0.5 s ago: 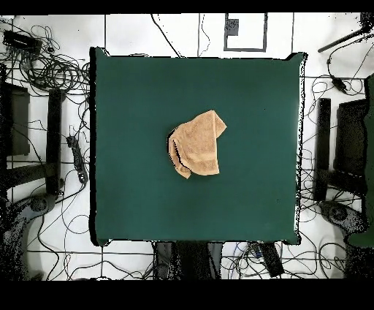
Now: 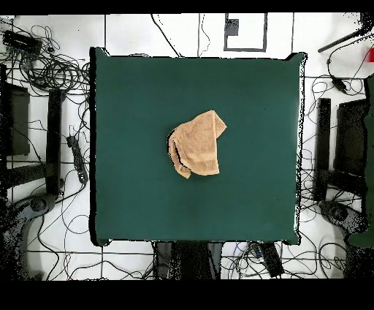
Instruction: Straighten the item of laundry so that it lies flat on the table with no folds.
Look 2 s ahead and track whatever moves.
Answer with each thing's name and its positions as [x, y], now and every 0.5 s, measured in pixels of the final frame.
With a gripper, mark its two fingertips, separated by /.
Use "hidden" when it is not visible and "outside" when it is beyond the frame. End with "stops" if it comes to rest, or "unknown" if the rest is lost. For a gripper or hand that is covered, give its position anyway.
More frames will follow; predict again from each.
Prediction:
gripper: [111, 280]/[128, 284] [121, 250]/[136, 253] [134, 242]/[147, 246] [144, 250]/[156, 254] [149, 259]/[160, 263]

